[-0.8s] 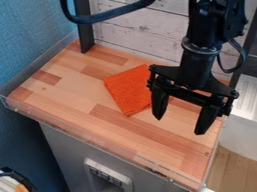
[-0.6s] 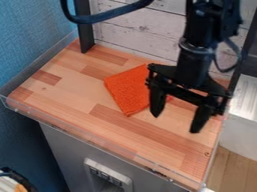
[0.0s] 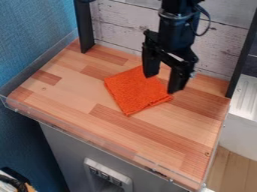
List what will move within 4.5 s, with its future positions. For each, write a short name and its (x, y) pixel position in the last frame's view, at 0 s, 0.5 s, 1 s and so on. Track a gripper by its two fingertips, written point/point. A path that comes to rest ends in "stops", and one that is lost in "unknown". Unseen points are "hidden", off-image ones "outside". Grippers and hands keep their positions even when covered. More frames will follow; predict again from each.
orange folded cloth: (137, 89) (137, 89) (137, 89) (137, 89) (137, 89) (137, 89) (137, 90) (133, 91) (120, 94) (109, 97)
black robot gripper: (149, 77)/(172, 93) (146, 60)/(161, 75) (140, 49)/(149, 63) (131, 47)/(137, 61) (127, 55)/(128, 68) (125, 70)/(123, 84) (125, 81)/(124, 91) (123, 90)/(123, 96) (109, 98)/(110, 102) (97, 105)/(100, 106)

